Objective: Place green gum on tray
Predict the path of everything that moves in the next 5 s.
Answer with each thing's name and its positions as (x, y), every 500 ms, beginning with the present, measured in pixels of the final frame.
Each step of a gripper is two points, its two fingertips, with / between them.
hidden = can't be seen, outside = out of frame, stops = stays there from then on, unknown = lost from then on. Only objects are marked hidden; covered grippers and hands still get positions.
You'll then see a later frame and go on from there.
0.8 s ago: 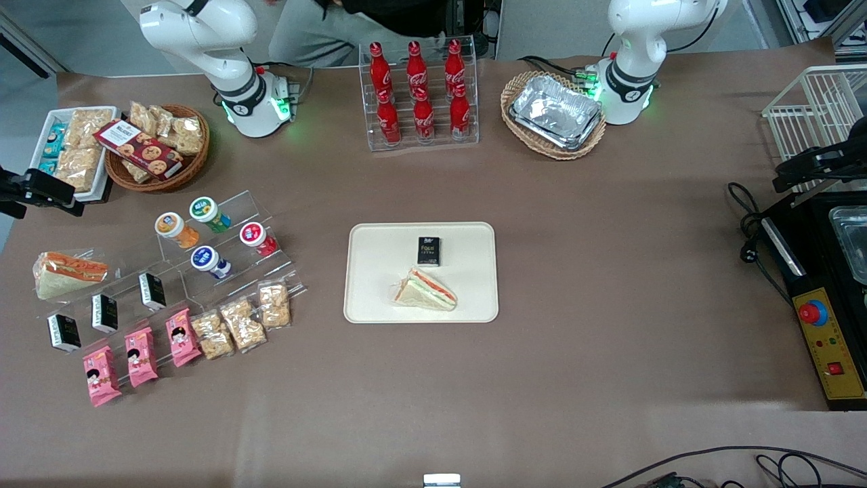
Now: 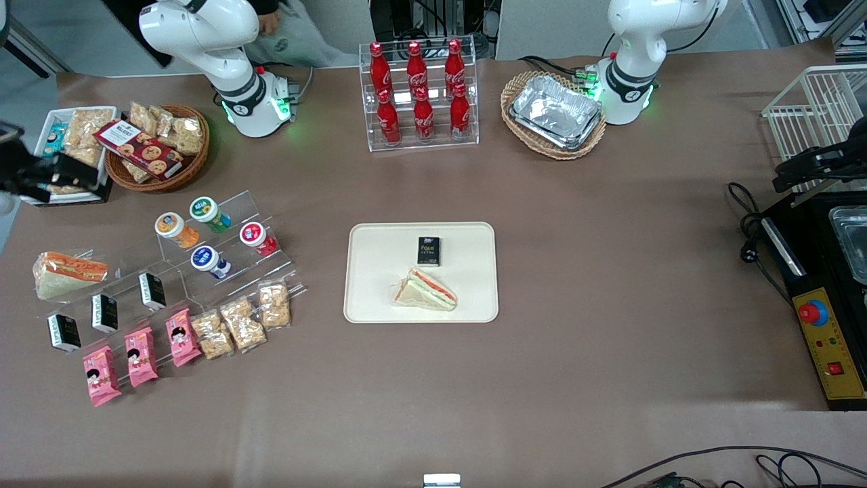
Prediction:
green gum bottle: (210, 213) (210, 213) (210, 213) (210, 213) (210, 213) (210, 213) (210, 213) (210, 213) (195, 194) (220, 186) (322, 212)
gripper: (53, 198)/(103, 193) (112, 145)/(157, 137) (137, 161)/(179, 157) (172, 194)/(209, 197) (179, 208)/(215, 213) (184, 210)/(219, 215) (188, 209)/(222, 214) (197, 211)/(219, 214) (166, 194)/(191, 197) (201, 167)/(231, 169) (339, 210)/(364, 214)

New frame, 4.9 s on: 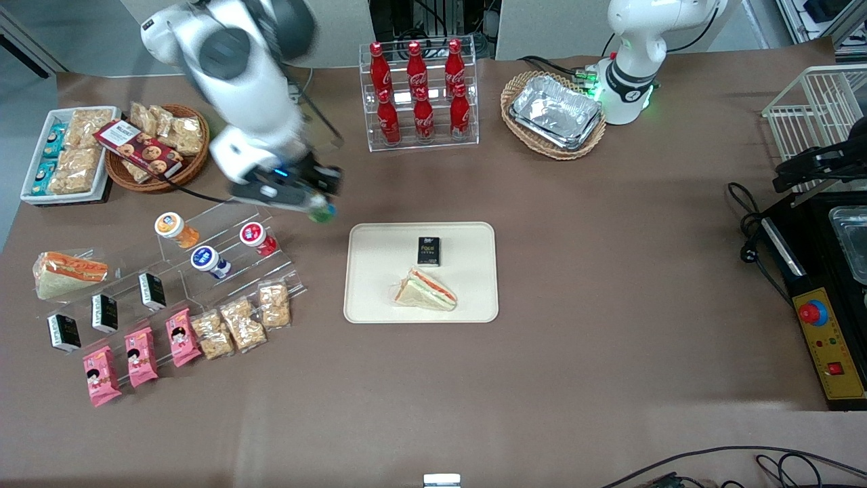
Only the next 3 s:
green gum bottle: (314, 207) (339, 222) (364, 237) (385, 249) stops
gripper: (303, 194)/(330, 198) (371, 239)/(393, 243) (377, 242)/(398, 247) (378, 244)/(399, 251) (350, 236)/(386, 248) (211, 200)/(253, 210) (75, 208)/(122, 211)

